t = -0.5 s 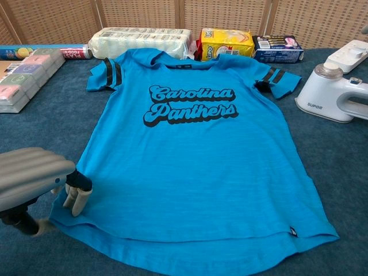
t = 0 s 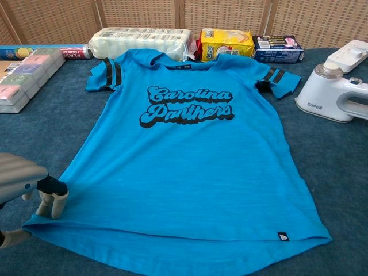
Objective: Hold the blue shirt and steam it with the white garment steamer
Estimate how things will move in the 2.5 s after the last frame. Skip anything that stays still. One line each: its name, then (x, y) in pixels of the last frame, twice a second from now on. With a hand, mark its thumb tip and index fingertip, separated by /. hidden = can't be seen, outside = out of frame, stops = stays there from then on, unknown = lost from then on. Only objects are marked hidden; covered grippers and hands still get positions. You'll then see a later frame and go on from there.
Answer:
left robot hand: (31, 232)/(55, 217) (12, 247)/(58, 210) (7, 248)/(82, 167) (0, 190)/(23, 106) outside outside

